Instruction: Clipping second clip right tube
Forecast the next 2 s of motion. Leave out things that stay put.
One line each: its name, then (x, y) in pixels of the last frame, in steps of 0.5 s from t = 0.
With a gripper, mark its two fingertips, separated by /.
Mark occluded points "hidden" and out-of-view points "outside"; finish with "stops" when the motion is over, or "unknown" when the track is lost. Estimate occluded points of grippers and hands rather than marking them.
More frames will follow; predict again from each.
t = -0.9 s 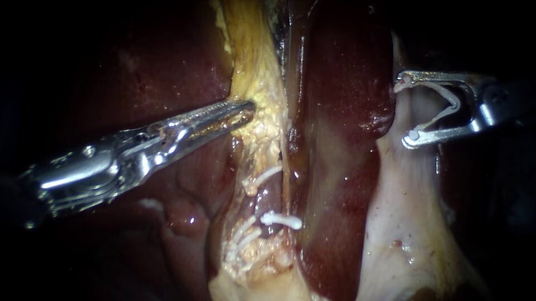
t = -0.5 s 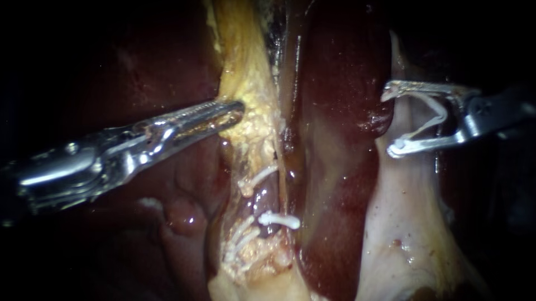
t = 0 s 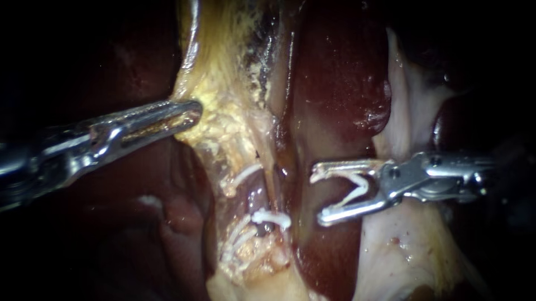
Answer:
white V-shaped surgical clip: (343, 191) (313, 196) (292, 201) (275, 204) (269, 205)
white closed surgical clip: (271, 218) (269, 220) (260, 222) (254, 224) (253, 226)
left gripper: (200, 105)/(198, 118) (190, 110)/(188, 124) stops
right gripper: (312, 171)/(319, 219) (286, 181)/(286, 222) (266, 184)/(267, 224) (251, 187)/(251, 225) (245, 190)/(246, 226)

